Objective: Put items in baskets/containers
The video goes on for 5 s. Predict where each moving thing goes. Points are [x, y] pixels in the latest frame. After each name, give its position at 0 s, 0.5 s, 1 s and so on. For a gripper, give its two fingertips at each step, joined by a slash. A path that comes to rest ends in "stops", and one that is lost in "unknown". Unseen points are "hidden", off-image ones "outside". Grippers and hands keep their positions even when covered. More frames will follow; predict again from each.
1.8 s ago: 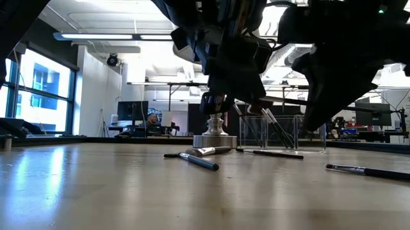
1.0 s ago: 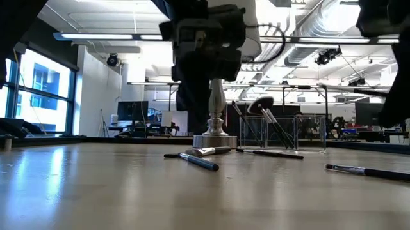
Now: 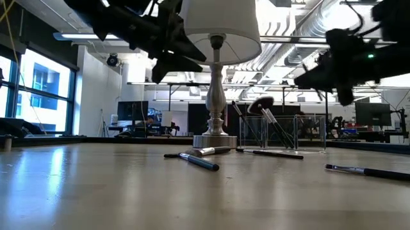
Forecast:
slim black makeup brush: [313, 82] [304, 94] [302, 106] [305, 119] [306, 128] stops
robot's left gripper: [203, 68]/[207, 59] [200, 74]/[205, 66] [200, 74]/[205, 66] [200, 75]/[204, 67] [200, 75]/[204, 67] [196, 80]/[201, 73] [184, 74]/[188, 70] [181, 73]/[186, 69] [209, 101]/[220, 99] [196, 136]/[209, 134] [193, 154]/[206, 153]
robot's right gripper: [292, 82]/[292, 82] [287, 98]/[287, 98] [285, 101]/[286, 103] [282, 64]/[283, 66] [272, 66]/[272, 67] [284, 74]/[284, 76] [313, 87]/[313, 87] [331, 105]/[331, 105] [355, 135]/[355, 135] [356, 132]/[356, 132] [354, 130]/[354, 130]

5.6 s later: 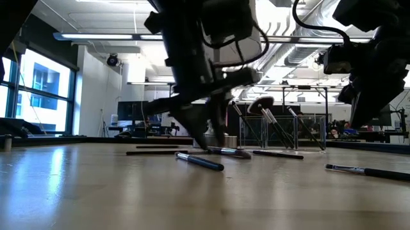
thick grey-bristled makeup brush: [229, 153] [229, 153] [229, 153] [229, 153] [228, 153] [226, 153] [225, 152] [225, 152] [225, 152] [220, 152] [215, 152]
thin fine-tipped makeup brush: [161, 147] [156, 145] [152, 144] stops
robot's left gripper: [207, 148]/[222, 145] [228, 148]/[244, 142] [234, 146]/[250, 139] [257, 116]/[271, 108] [257, 154]/[273, 147] [215, 162]/[232, 159] [207, 158]/[224, 156] [224, 135]/[240, 133] [224, 143]/[240, 140] [224, 157]/[240, 155] [205, 155]/[220, 155]
robot's right gripper: [352, 129]/[352, 129] [352, 128]/[352, 128] [352, 128]/[352, 128] [352, 128]/[351, 128] [349, 126]/[348, 126] [346, 123]/[346, 124] stops

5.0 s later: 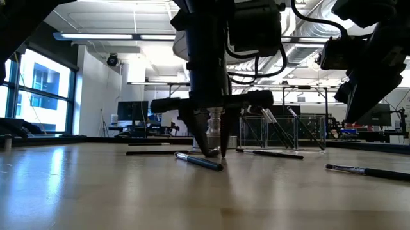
black Solve makeup brush: [200, 162] [200, 162] [188, 163] [179, 164] stops
robot's left gripper: [205, 155]/[220, 155] [194, 156]/[194, 156] [180, 151]/[180, 151] [170, 142]/[170, 142] [139, 128]/[139, 128] [170, 117]/[172, 115] [197, 120]/[206, 116] [199, 111]/[209, 109] [186, 129]/[202, 130] [185, 150]/[203, 152] [189, 165]/[193, 165]
robot's right gripper: [348, 122]/[347, 123] [346, 121]/[346, 121] [336, 112]/[336, 112] [347, 103]/[347, 103] [343, 104]/[343, 104] [322, 113]/[322, 113] [320, 116]/[320, 116] [322, 118]/[322, 118] [325, 119]/[325, 119] stops

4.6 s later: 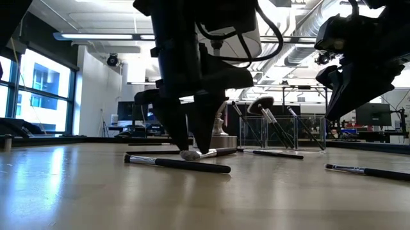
thick grey-bristled makeup brush: [208, 153] [212, 146] [222, 138] [258, 122] [293, 107] [299, 103] [297, 105] [293, 103] [285, 91] [277, 79] [269, 91]
robot's left gripper: [187, 150]/[204, 151] [190, 166]/[191, 166] [189, 135]/[189, 135] [249, 104]/[249, 104] [284, 80]/[284, 80] [287, 77]/[288, 75] [280, 84]/[290, 68] [197, 82]/[203, 78] [146, 89]/[148, 86] [126, 90]/[128, 88] [130, 88]/[132, 85]
robot's right gripper: [327, 119]/[327, 119] [326, 119]/[326, 119] [307, 106]/[302, 103] [295, 124]/[280, 112] [289, 124]/[278, 114] [286, 122]/[283, 119] [290, 127]/[287, 124] [297, 133]/[295, 132] [267, 108]/[268, 108] [266, 83]/[268, 84] [243, 92]/[245, 93]

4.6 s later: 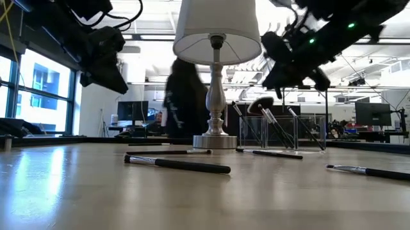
thick grey-bristled makeup brush: [275, 77] [267, 94] [259, 111] [252, 125] stops
robot's left gripper: [127, 90]/[129, 88] [130, 88]/[131, 85] [130, 88]/[131, 86] [130, 88]/[132, 86] [130, 88]/[132, 85] [130, 89]/[132, 87] [130, 100]/[135, 97] [138, 105]/[144, 103] [134, 113]/[142, 111] [140, 128]/[146, 128] [145, 138]/[150, 139]
robot's right gripper: [262, 86]/[264, 87] [238, 94]/[240, 95] [236, 99]/[238, 100] [235, 98]/[239, 101] [246, 90]/[250, 93] [280, 82]/[281, 82] [309, 80]/[309, 80] [359, 99]/[359, 99] [355, 99]/[355, 99] [352, 99]/[352, 99] [351, 99]/[351, 99]

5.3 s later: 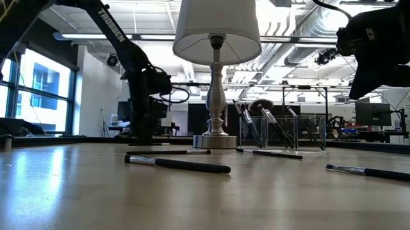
black round-tipped makeup brush: [169, 153] [169, 153] [169, 153] [180, 156] [183, 161] [179, 164] stops
thin fine-tipped makeup brush: [151, 144] [145, 145] [141, 148] [147, 152] [163, 154] [177, 155] [184, 155] [194, 156] [205, 155] [205, 155] [193, 155]
robot's left gripper: [143, 145]/[148, 145] [137, 150]/[137, 150] [125, 158]/[125, 158] [121, 165]/[121, 165] [153, 160]/[153, 160] [169, 156]/[169, 156] [171, 155]/[171, 155] [186, 149]/[186, 149] [186, 148]/[186, 148] [194, 145]/[194, 145] [194, 144]/[195, 144]
robot's right gripper: [351, 98]/[351, 98] [338, 92]/[338, 92] [333, 98]/[333, 98] [319, 114]/[319, 114] [251, 117]/[252, 117] [237, 150]/[236, 148] [227, 157]/[226, 154] [244, 177]/[244, 176] [250, 158]/[250, 158] [239, 144]/[239, 144] [230, 135]/[230, 135]

